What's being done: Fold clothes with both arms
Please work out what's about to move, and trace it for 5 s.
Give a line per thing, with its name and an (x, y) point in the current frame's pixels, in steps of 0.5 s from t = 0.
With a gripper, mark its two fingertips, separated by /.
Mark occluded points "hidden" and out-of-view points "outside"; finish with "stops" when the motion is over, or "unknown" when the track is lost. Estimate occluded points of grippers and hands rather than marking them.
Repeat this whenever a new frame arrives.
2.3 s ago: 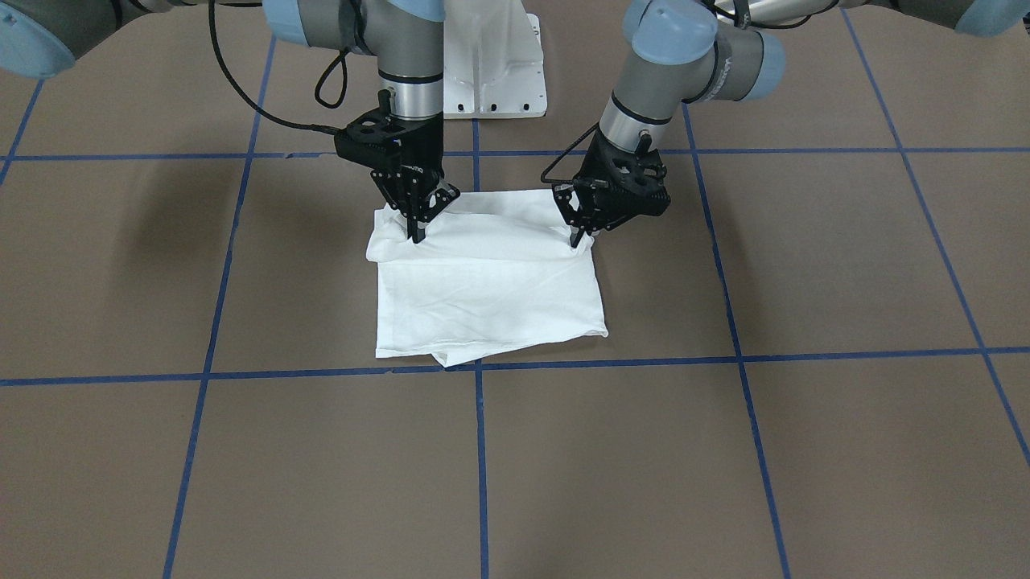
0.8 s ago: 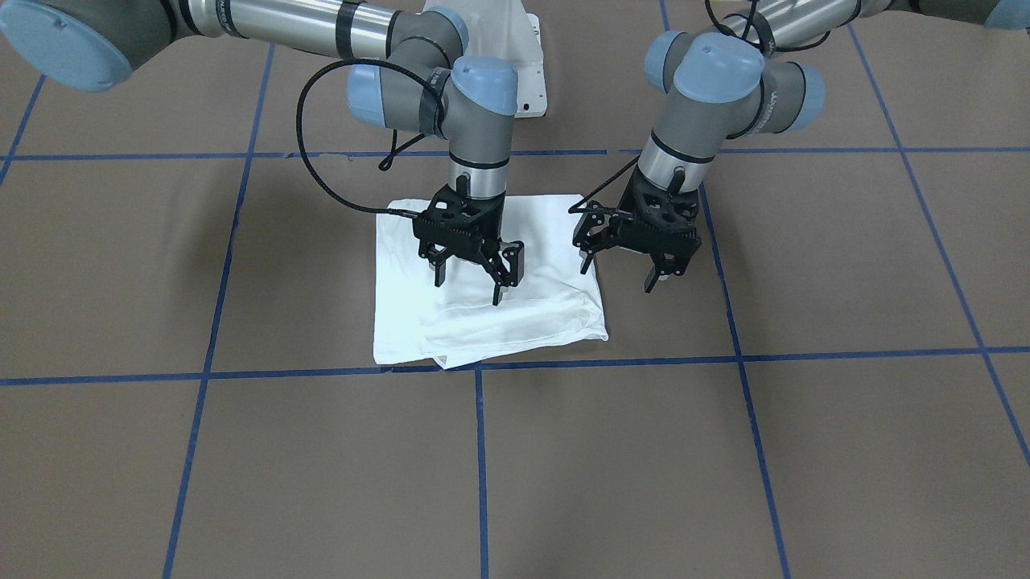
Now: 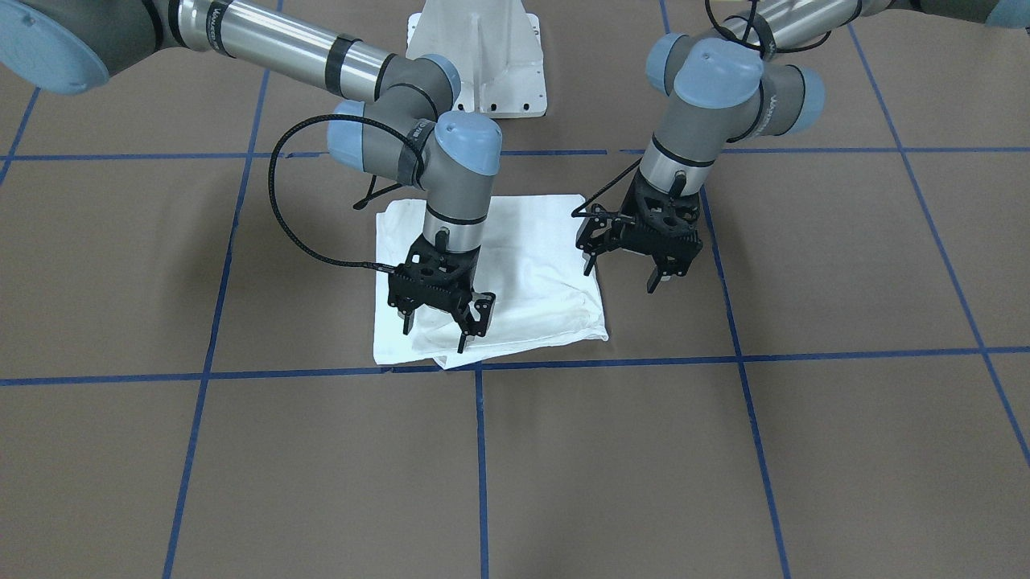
robot's right gripper: (460, 350)/(408, 332) (438, 346)/(419, 340) (429, 343)/(417, 340) (424, 340)/(424, 340) (436, 331)/(436, 330) (451, 335)/(417, 324) (447, 341)/(409, 327) (444, 337)/(412, 326) (437, 328)/(427, 324) (424, 332)/(424, 331) (405, 346)/(405, 346)

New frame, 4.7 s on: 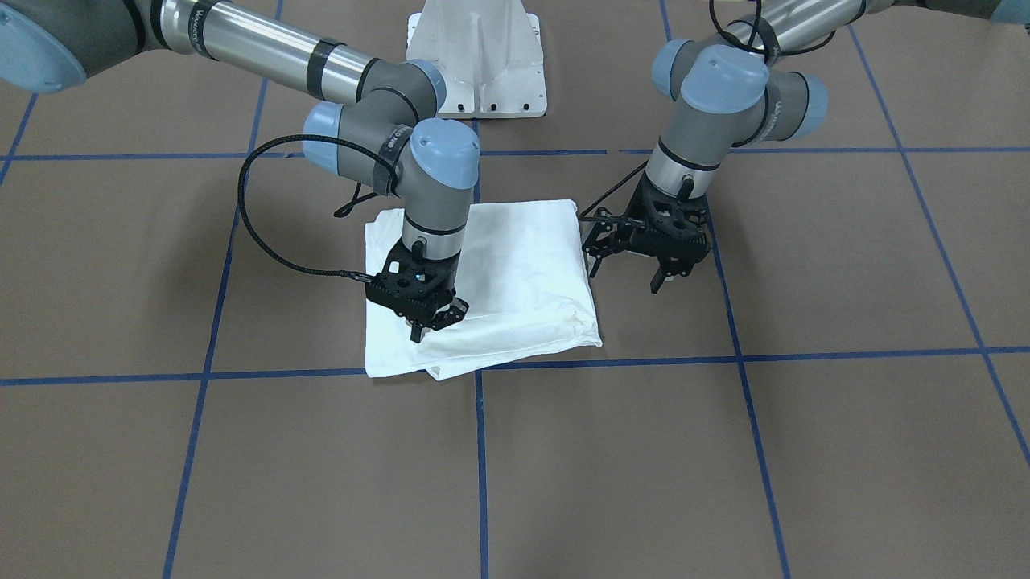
robot's left gripper: (650, 289)/(594, 274) (650, 288)/(593, 274) (654, 278)/(596, 262) (752, 240)/(690, 219) (919, 235)/(853, 213) outside/(972, 202) outside/(1009, 167) outside/(1012, 146) outside/(1014, 145) stops
robot's right gripper: (418, 338)/(417, 338) (404, 347)/(402, 347) (402, 351)/(358, 339) (254, 310)/(180, 309) outside outside outside outside outside outside outside

